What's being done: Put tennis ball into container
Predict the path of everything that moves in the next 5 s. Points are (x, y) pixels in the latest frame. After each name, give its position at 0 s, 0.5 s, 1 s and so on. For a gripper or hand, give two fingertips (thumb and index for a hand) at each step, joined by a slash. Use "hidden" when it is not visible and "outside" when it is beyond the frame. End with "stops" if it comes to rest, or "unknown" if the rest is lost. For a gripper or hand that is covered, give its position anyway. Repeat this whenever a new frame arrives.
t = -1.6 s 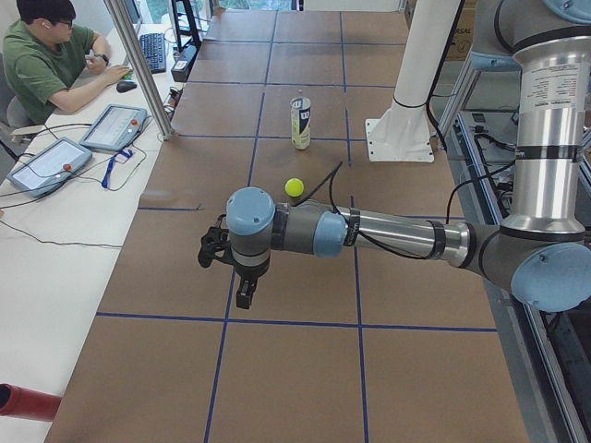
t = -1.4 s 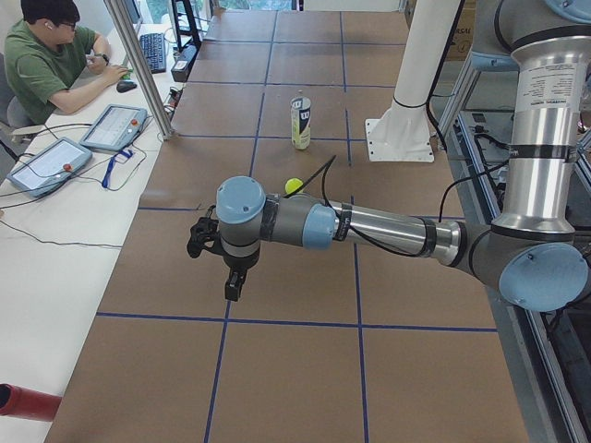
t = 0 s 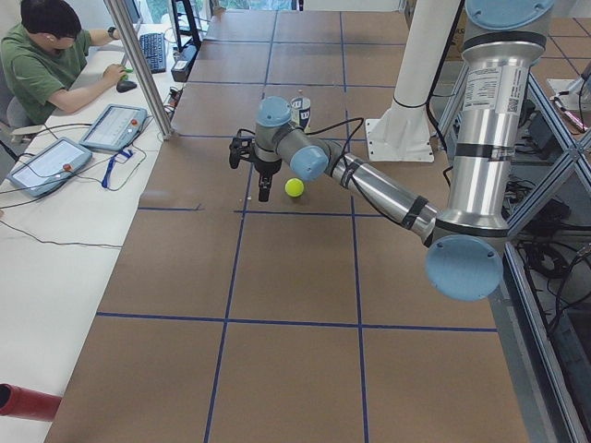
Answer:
yellow tennis ball: (295, 187) (295, 187) (295, 187) (295, 187) (295, 187) (295, 187) (295, 187) (295, 182) (296, 174) (297, 150) (297, 121)
robot gripper: (263, 201)/(265, 190) (273, 195)/(274, 185) (283, 189)/(284, 179) (289, 189)/(290, 179) (292, 194)/(292, 184) (293, 197)/(293, 186) (295, 199)/(295, 188) (296, 192)/(295, 182) (297, 184)/(296, 174) (298, 160)/(296, 150) (300, 131)/(295, 121)
human hand on the left: (120, 67)/(127, 71) (120, 67)/(127, 71) (120, 67)/(127, 71) (120, 67)/(127, 71) (120, 67)/(126, 71) (118, 67)/(124, 71) (115, 66)/(121, 71) (116, 67)/(122, 71) (117, 67)/(123, 72) (103, 60)/(109, 62) (83, 51)/(90, 49)
human hand on the right: (121, 36)/(127, 33) (121, 38)/(127, 35) (122, 39)/(127, 38) (127, 34)/(132, 32) (132, 25)/(140, 23) (122, 33)/(129, 31) (111, 41)/(119, 39) (109, 42)/(117, 41) (108, 43)/(114, 42) (107, 50)/(115, 48) (108, 58)/(117, 56)

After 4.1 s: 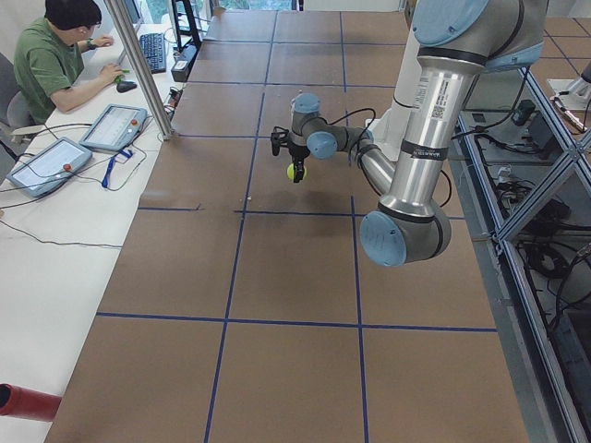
yellow tennis ball: (296, 172) (297, 143) (297, 114) (298, 92) (301, 91) (303, 91) (302, 91) (302, 95) (301, 100) stops
robot gripper: (297, 182)/(296, 172) (299, 153)/(296, 143) (300, 124)/(295, 114) (302, 102)/(295, 92) (305, 100)/(298, 91) (307, 99)/(299, 91) (307, 99)/(298, 91) (305, 101)/(298, 92) (303, 102)/(298, 93) (295, 114)/(290, 104) (261, 161)/(258, 152)
human hand on the left: (117, 67)/(124, 72) (98, 58)/(105, 59) (79, 49)/(85, 46) (64, 42)/(70, 37) (63, 44)/(68, 38) stops
human hand on the right: (107, 43)/(114, 42) (107, 51)/(116, 50) (108, 60)/(118, 57) (109, 65)/(120, 63) (112, 65)/(122, 62) stops

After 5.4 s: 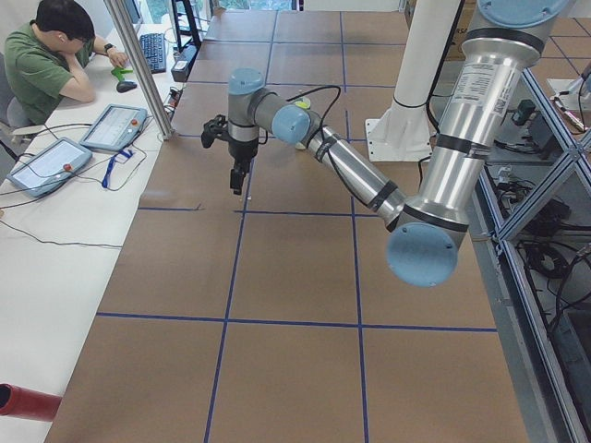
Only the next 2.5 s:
robot gripper: (236, 195)/(235, 186) (250, 250)/(250, 240) (264, 306)/(265, 294) (270, 330)/(271, 317) (268, 327)/(270, 314) (266, 323)/(268, 310)

